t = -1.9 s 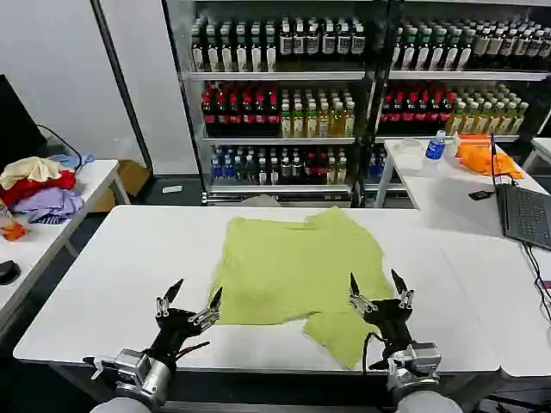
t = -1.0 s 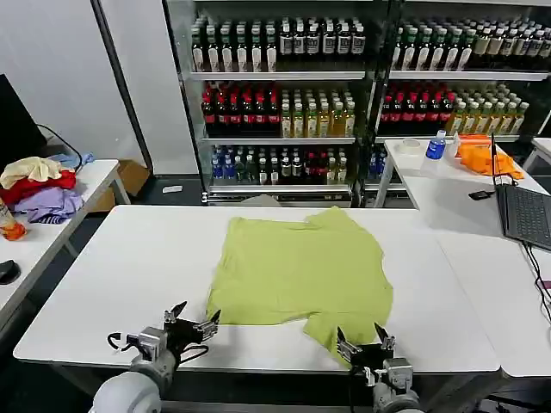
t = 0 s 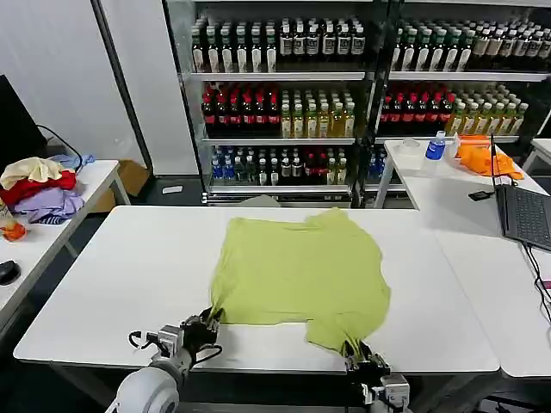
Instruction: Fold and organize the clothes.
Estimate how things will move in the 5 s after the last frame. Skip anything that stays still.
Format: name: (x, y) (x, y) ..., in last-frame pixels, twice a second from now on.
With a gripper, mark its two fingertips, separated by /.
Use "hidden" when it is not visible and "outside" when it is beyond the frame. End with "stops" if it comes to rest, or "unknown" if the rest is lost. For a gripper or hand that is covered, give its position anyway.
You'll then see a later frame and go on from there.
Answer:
light green T-shirt: (305, 277) (305, 281) (305, 280) (304, 272) (303, 265) (303, 265) (303, 265) (303, 265) (304, 265) (308, 273) (313, 295)
robot's left gripper: (218, 310)/(220, 311) (217, 313)/(218, 313) (218, 303)/(219, 303) (222, 284)/(224, 284) (226, 272)/(230, 272) (216, 271)/(242, 273) (211, 279)/(238, 280) (227, 280)/(227, 280) (228, 283)/(229, 283) (229, 291)/(230, 291) (228, 314)/(228, 314)
robot's right gripper: (351, 347)/(351, 347) (362, 342)/(362, 342) (369, 319)/(369, 319) (367, 290)/(367, 290) (358, 277)/(358, 277) (342, 283)/(370, 276) (364, 284)/(393, 279) (377, 295)/(377, 295) (372, 300)/(372, 300) (380, 307)/(380, 307) (379, 329)/(402, 326)

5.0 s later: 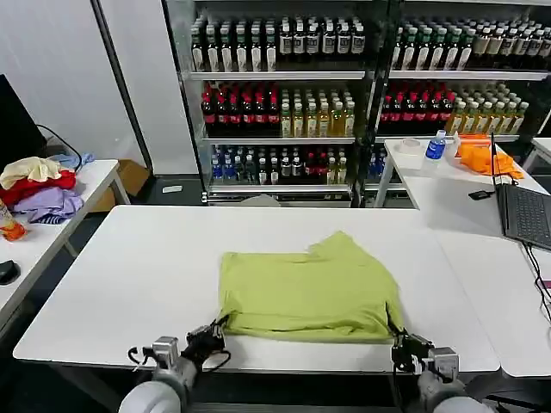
light green T-shirt: (313, 295) (313, 300) (312, 300) (311, 300) (310, 300) (309, 300) (306, 298) (303, 297) (307, 300) (310, 303) (314, 311)
robot's left gripper: (228, 314)/(228, 314) (209, 318)/(238, 321) (198, 287)/(226, 290) (193, 265)/(220, 267) (201, 251)/(227, 253) (224, 250)/(230, 250) (234, 253)/(235, 253) (235, 251)/(236, 251) (231, 247)/(232, 247) (230, 261)/(231, 261) (228, 280)/(229, 280)
robot's right gripper: (379, 329)/(402, 326) (381, 319)/(413, 313) (372, 278)/(401, 272) (356, 248)/(384, 243) (342, 241)/(367, 238) (333, 243)/(356, 241) (341, 244)/(341, 244) (343, 240)/(343, 240) (354, 236)/(354, 236) (369, 252)/(369, 252) (381, 283)/(381, 283)

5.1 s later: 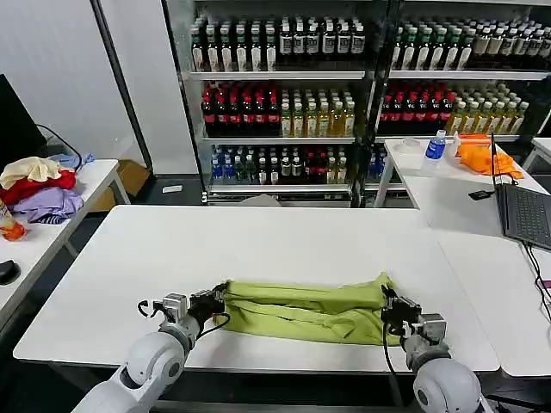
light green T-shirt: (314, 313) (321, 316) (324, 316) (324, 316) (324, 316) (325, 316) (284, 309) (230, 299) (227, 295) (243, 296) (254, 296)
robot's left gripper: (228, 282)/(229, 282) (215, 282)/(242, 286) (223, 286)/(250, 288) (234, 290)/(261, 291) (246, 295)/(247, 295) (244, 291)/(245, 291) (204, 282)/(205, 282) (140, 267)/(141, 266) (166, 247)/(166, 246) (217, 247)/(218, 246) (260, 260)/(264, 257)
robot's right gripper: (382, 288)/(382, 288) (372, 296)/(402, 292) (373, 295)/(403, 291) (375, 297)/(405, 293) (373, 297)/(404, 293) (374, 296)/(405, 292) (373, 293)/(405, 289) (368, 295)/(399, 291) stops

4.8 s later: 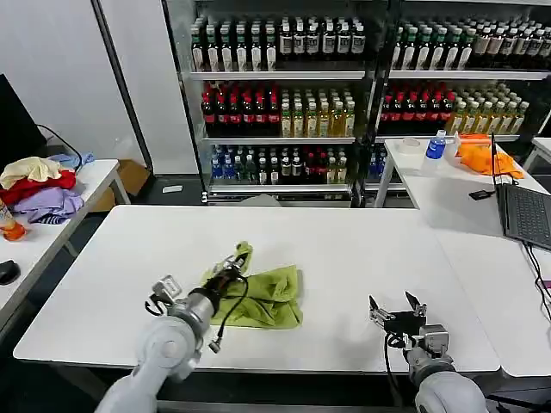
light green T-shirt: (252, 296) (256, 296) (256, 297) (257, 298) (257, 298) (257, 298) (258, 299) (242, 294) (198, 284) (154, 273) (173, 271)
robot's left gripper: (245, 253)/(246, 252) (268, 267)/(290, 258) (259, 263)/(283, 258) (213, 278)/(238, 274) (213, 293)/(237, 289) (226, 294)/(234, 291) (230, 295)/(231, 294) (221, 283)/(221, 282) (124, 240)/(124, 240) (142, 251)/(143, 251) (213, 254)/(214, 254)
robot's right gripper: (370, 295)/(400, 292) (368, 296)/(399, 292) (367, 297)/(397, 293) (364, 296)/(394, 291) (362, 293)/(392, 288) (366, 293)/(397, 288) (367, 292)/(398, 287) (368, 291)/(399, 286) (363, 285)/(394, 280) (364, 285)/(395, 281) (370, 289)/(402, 286)

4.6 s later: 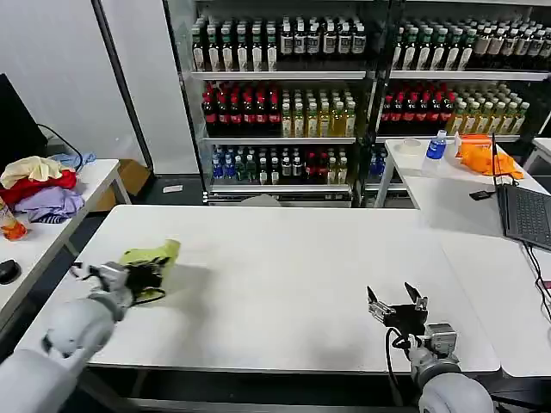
light green T-shirt: (146, 271) (179, 271) (213, 272) (240, 272) (240, 270) (239, 269) (253, 264) (286, 257) (302, 254) stops
robot's left gripper: (158, 256)/(159, 256) (226, 256)/(227, 257) (264, 240)/(290, 249) (242, 222)/(268, 224) (175, 231)/(203, 228) (161, 236)/(189, 232) (159, 239)/(187, 235) (168, 241)/(196, 237) (177, 242)/(205, 239) (180, 238)/(208, 239) (188, 232)/(217, 236)
robot's right gripper: (366, 286)/(398, 282) (371, 289)/(403, 285) (369, 288)/(401, 285) (335, 275)/(363, 273) (276, 262)/(301, 263) (268, 259)/(268, 259) (279, 252)/(279, 252) (311, 245)/(311, 245) (328, 238)/(353, 236) (338, 232)/(365, 228) (368, 246)/(399, 243)

